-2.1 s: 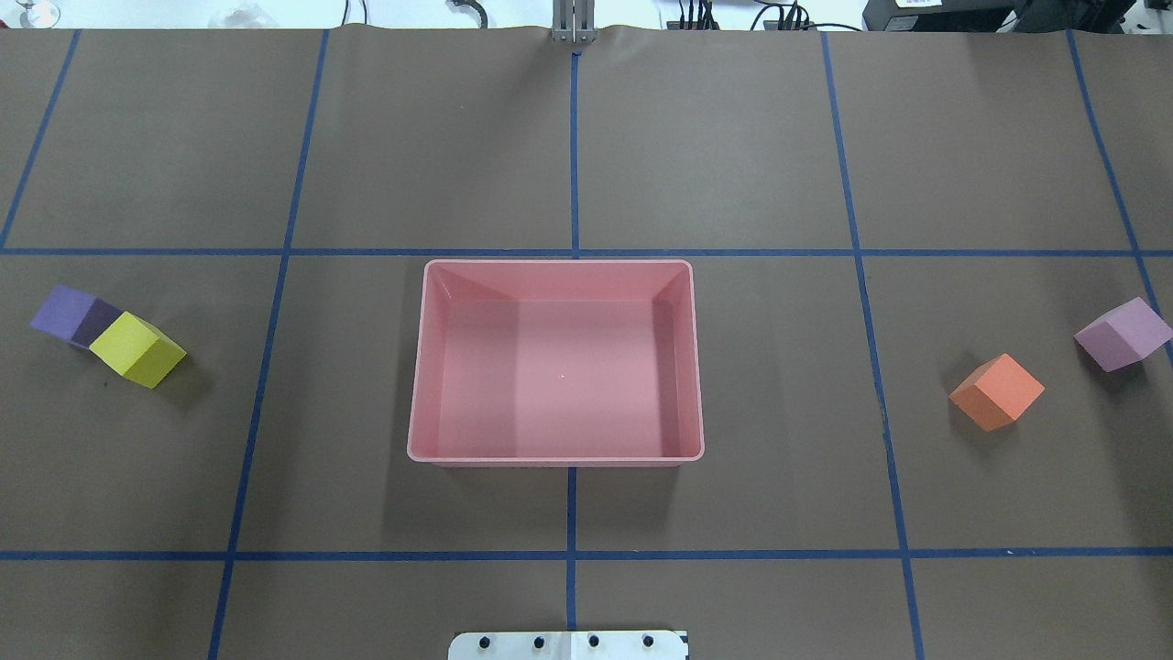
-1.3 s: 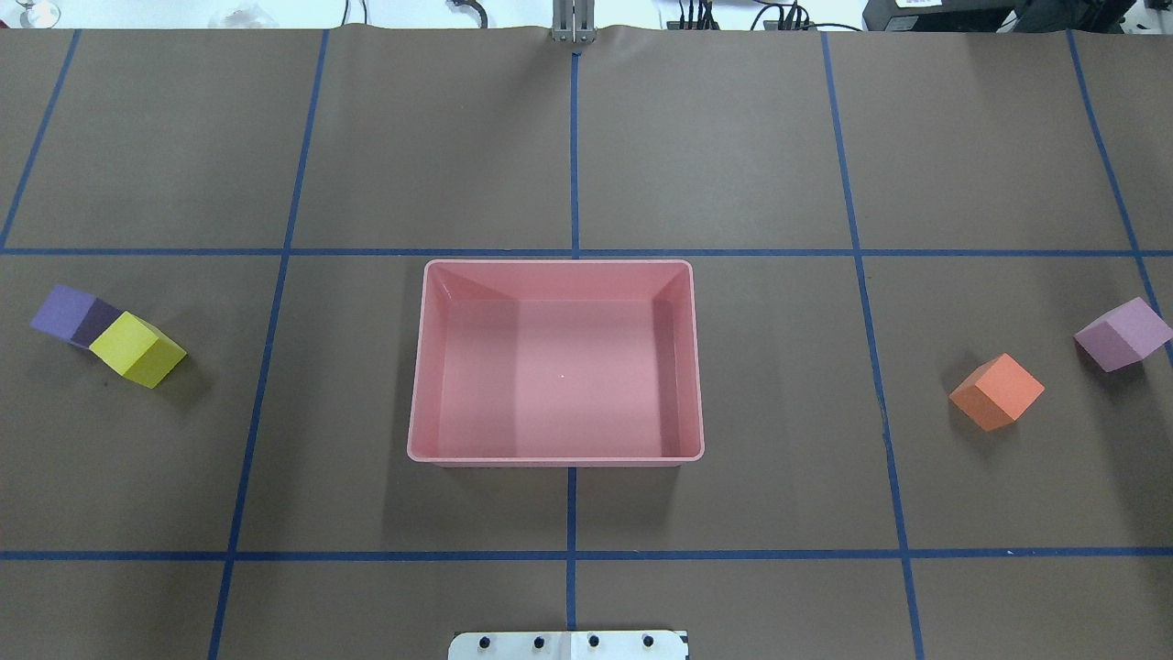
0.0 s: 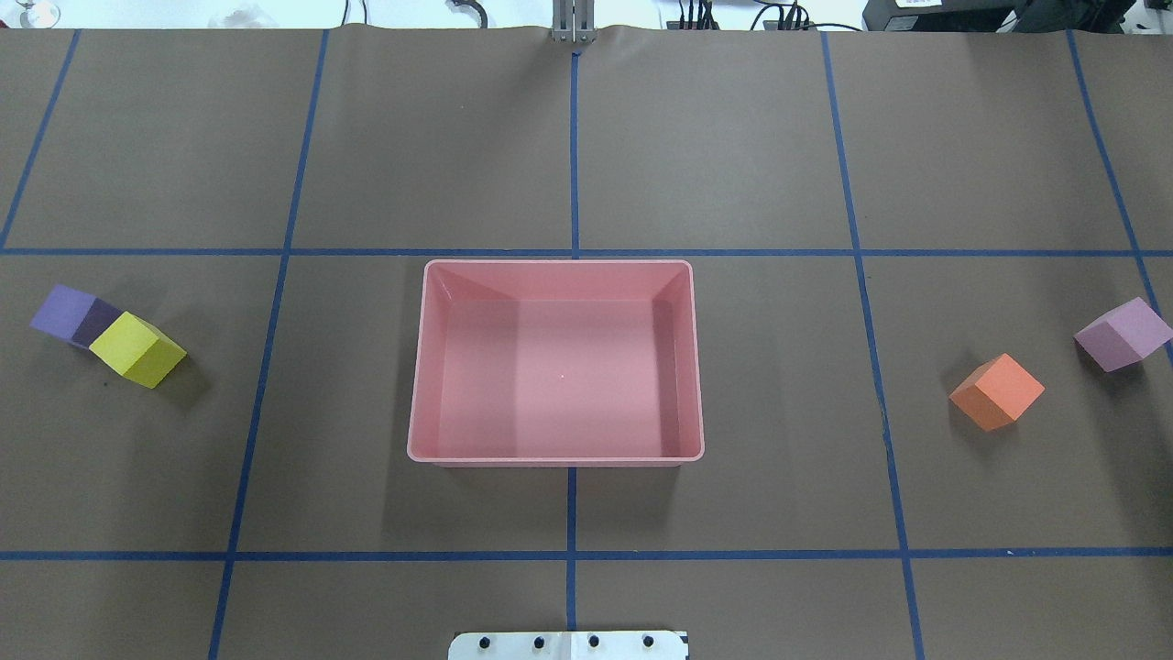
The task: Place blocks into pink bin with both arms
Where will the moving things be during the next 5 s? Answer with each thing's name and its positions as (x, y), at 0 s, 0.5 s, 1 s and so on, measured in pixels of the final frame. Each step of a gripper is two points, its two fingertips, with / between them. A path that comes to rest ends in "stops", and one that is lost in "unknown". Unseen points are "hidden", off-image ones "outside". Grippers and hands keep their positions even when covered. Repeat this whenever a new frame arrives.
purple block: (75, 317) (75, 317) (75, 317) (75, 317) (75, 317) (79, 316) (89, 254) (200, 247) (386, 300) (508, 347) (505, 380)
robot's left gripper: outside outside (24, 280)/(86, 296) (35, 292)/(96, 308) (53, 307)/(112, 324) (71, 315)/(110, 328) (67, 268)/(104, 277) (142, 180)/(187, 183) (364, 244)/(414, 242) (504, 345)/(557, 343) (433, 316)/(516, 327)
robot's right gripper: outside outside outside outside outside outside outside outside outside outside (1140, 301)/outside

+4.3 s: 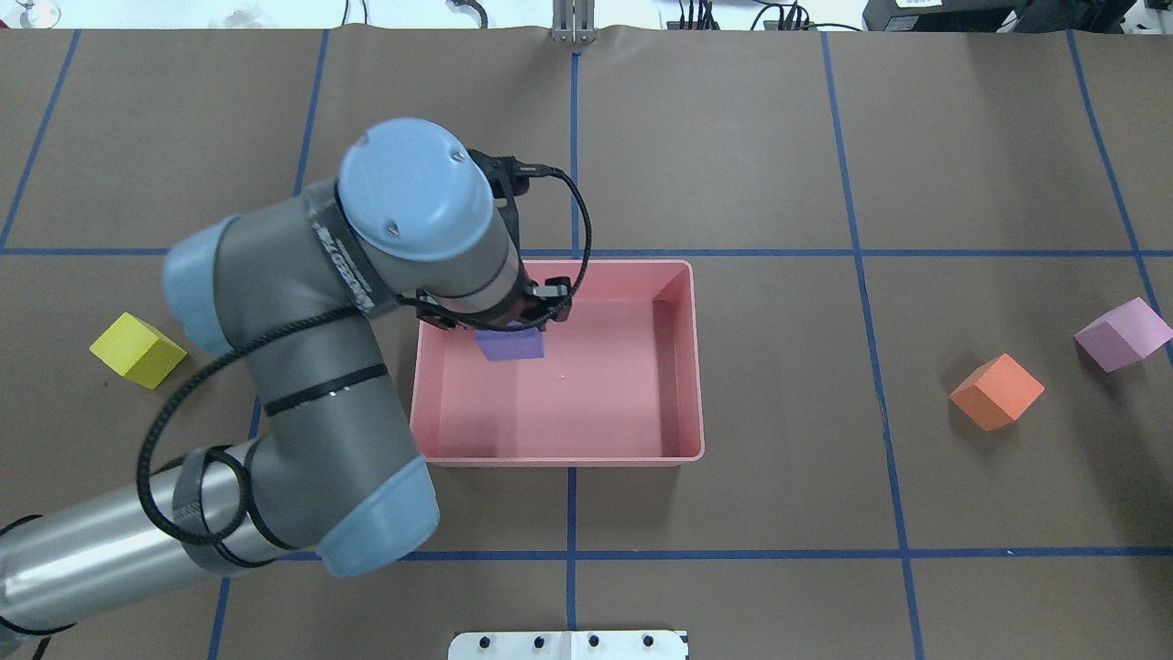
purple block: (510, 335) (506, 369) (503, 402) (500, 429) stops
orange block: (997, 392) (997, 392) (997, 392) (997, 392) (996, 392) (987, 385) (928, 339) (820, 301) (700, 313) (623, 346) (614, 350)
robot's left gripper: (482, 322)/(534, 319) (487, 341)/(564, 344) (304, 257)/(384, 281) (256, 238)/(337, 264) (256, 239)/(336, 265) (256, 239)/(336, 265) (206, 213)/(284, 246) (100, 211)/(167, 252) (83, 250)/(138, 291) (71, 272)/(123, 313) (71, 298)/(122, 335)
robot's right gripper: outside (1147, 280)/outside (1099, 337)/(1142, 305) (1009, 372)/(1059, 342) (976, 402)/(1028, 370) (973, 405)/(1015, 379) (910, 355)/(950, 337) (792, 286)/(845, 283) (653, 295)/(711, 306) (593, 310)/(674, 326) (618, 289)/(704, 300)

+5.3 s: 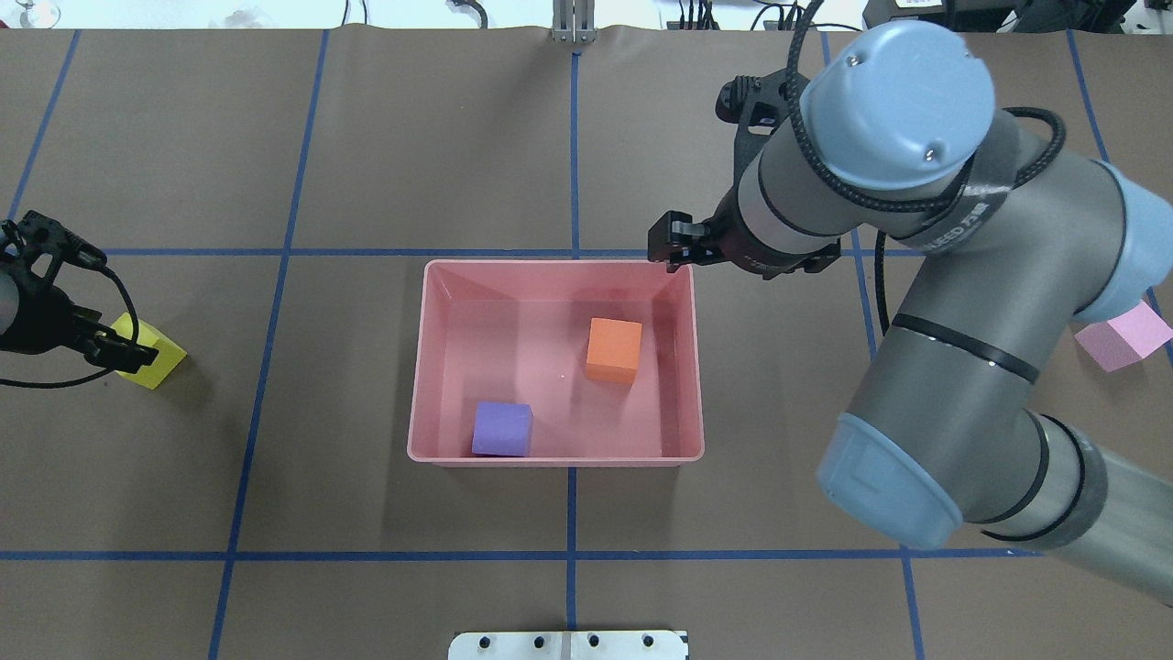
yellow block: (137, 350) (139, 352) (135, 349) (129, 345) (135, 339) (254, 313) (374, 286) (461, 302) (469, 319) stops
robot's left gripper: (96, 318)/(149, 354) (106, 331)/(159, 366) (110, 332)/(163, 366) (127, 330)/(174, 359) (126, 325)/(162, 345) (186, 258)/(233, 275) (342, 252)/(396, 261) (434, 256)/(498, 263) (351, 242)/(433, 263) (336, 244)/(418, 266) (335, 245)/(417, 266)
robot's right gripper: (669, 266)/(756, 272) (695, 254)/(783, 257) (698, 255)/(786, 258) (720, 242)/(808, 242) (800, 198)/(887, 191) (950, 188)/(1030, 166) (1086, 208)/(1157, 176) (1133, 236)/outside (1170, 297)/outside (1169, 316)/outside (1123, 331)/outside

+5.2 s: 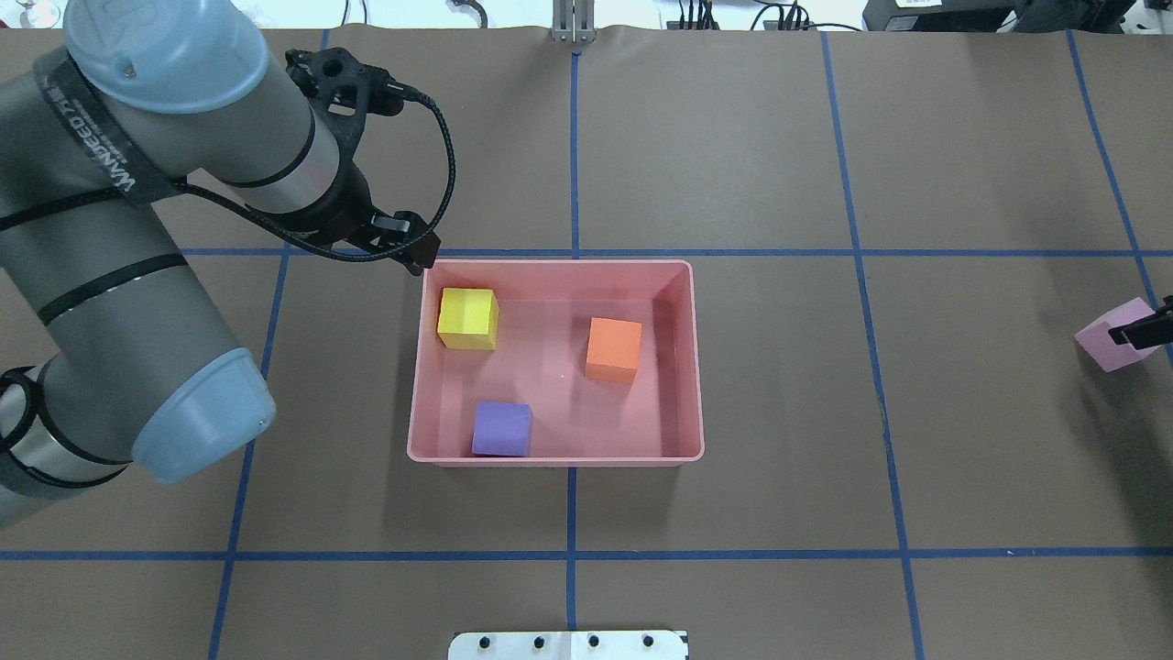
light pink block: (1123, 334) (1123, 334) (1108, 321) (1047, 265) (923, 222) (739, 251) (599, 311) (551, 347) (524, 367) stops
robot's left gripper: (335, 244)/(417, 266) (333, 245)/(415, 267) (319, 246)/(401, 270) (185, 201)/(265, 237) outside/(72, 204) outside outside outside outside outside outside
robot's right gripper: (1117, 336)/(1168, 306) (1109, 348)/(1159, 319) (1098, 342)/(1132, 321) (1027, 276)/(1065, 264) (907, 219)/(956, 217) (708, 239)/(763, 248) (566, 299)/(621, 312) (509, 321)/(586, 336) (525, 289)/(610, 301) (683, 206)/(765, 205) (892, 161)/(969, 142)

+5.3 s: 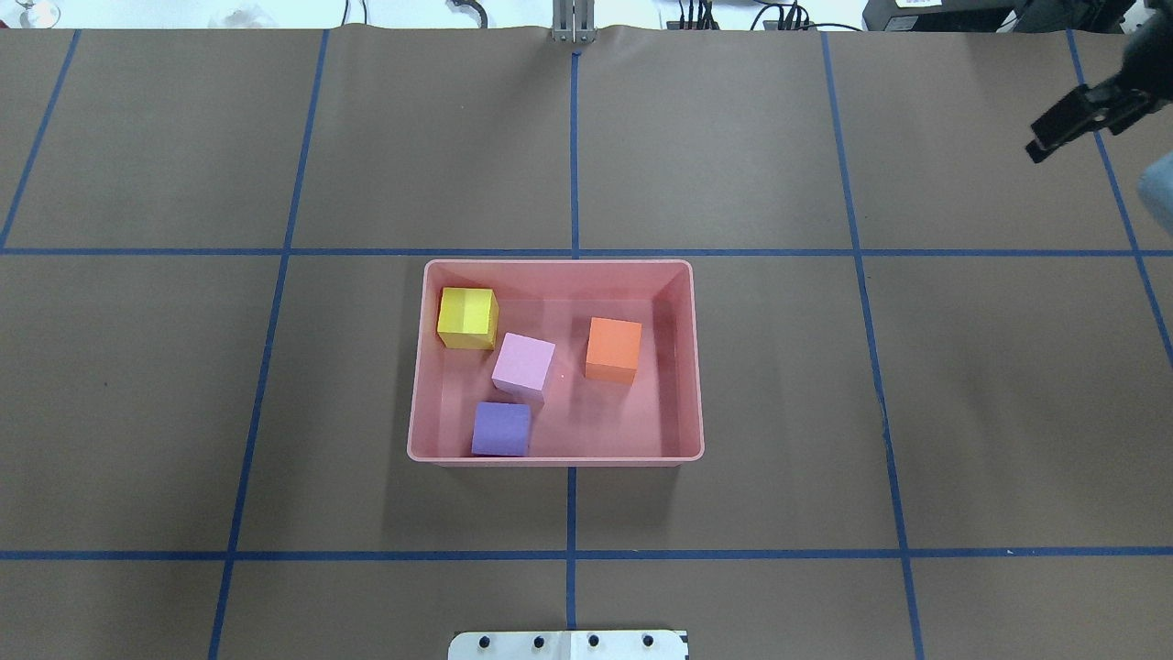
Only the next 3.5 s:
robot's right gripper: (1039, 158)/(1112, 131) outside outside outside stops

